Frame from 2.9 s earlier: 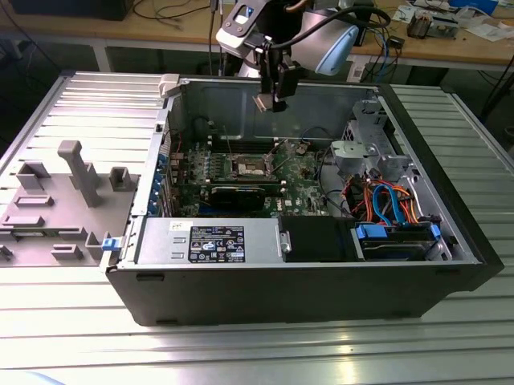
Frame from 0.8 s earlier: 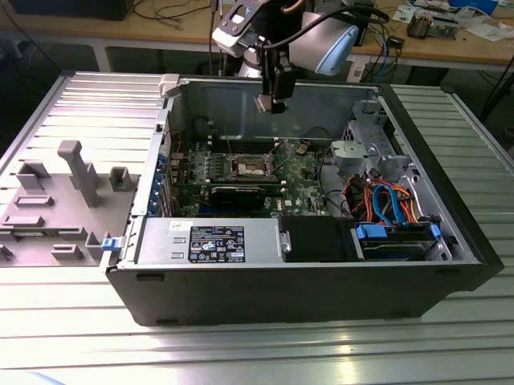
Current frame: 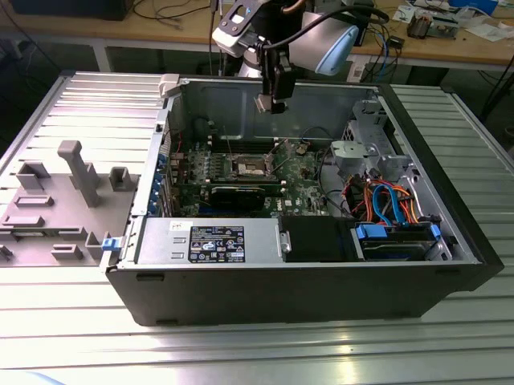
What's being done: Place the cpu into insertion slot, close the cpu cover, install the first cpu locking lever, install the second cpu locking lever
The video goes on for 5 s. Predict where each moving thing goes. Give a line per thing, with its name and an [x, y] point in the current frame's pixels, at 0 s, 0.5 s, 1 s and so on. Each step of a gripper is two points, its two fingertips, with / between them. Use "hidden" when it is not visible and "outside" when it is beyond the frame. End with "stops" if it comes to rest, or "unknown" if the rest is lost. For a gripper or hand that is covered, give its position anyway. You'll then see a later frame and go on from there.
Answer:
silver cpu chip: [271, 103] [271, 103] [270, 104] [270, 104] [269, 105] [269, 105] [270, 106] [269, 108] [268, 109] stops
gripper: [276, 111]/[269, 97] [276, 112]/[269, 97] [275, 112]/[270, 97] [274, 113]/[270, 98] [272, 113]/[268, 98] [271, 114]/[269, 99] [270, 115]/[269, 100] [269, 117]/[268, 102] [269, 120]/[268, 105] stops

